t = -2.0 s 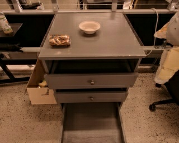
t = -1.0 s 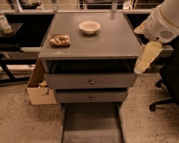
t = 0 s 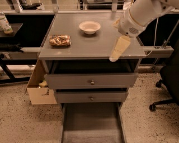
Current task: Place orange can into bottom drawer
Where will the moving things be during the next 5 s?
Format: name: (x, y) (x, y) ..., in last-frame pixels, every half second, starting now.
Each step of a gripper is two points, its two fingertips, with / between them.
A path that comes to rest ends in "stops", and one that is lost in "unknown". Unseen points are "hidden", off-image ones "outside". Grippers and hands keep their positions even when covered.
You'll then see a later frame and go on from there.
orange can: (60, 40) (60, 40) (60, 40) (60, 40) (60, 40) (60, 40) (60, 40) (58, 41) (57, 37) (60, 31) (61, 29)
robot gripper: (112, 60)/(113, 25) (98, 55)/(99, 23) (84, 50)/(86, 21) (72, 47)/(74, 20) (66, 47)/(69, 23) (62, 47)/(65, 27) (60, 48)/(62, 32) (59, 47)/(61, 35) (60, 43)/(61, 31) (64, 39)/(64, 24) (65, 38)/(65, 23)

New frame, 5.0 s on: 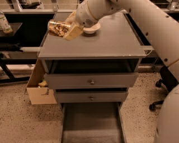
orange can: (61, 29) (60, 38) (58, 62) (60, 75) (61, 87) (74, 101) (87, 117) (88, 118) (92, 120) (96, 124) (101, 127)
robot gripper: (65, 38)/(65, 23) (65, 47)/(64, 32) (64, 71)/(62, 55) (65, 83)/(63, 67) (66, 94)/(63, 80) (78, 108)/(76, 94) (90, 124)/(89, 111) (91, 125)/(90, 112) (94, 127)/(94, 115) (98, 130)/(98, 119) (102, 133)/(103, 123)

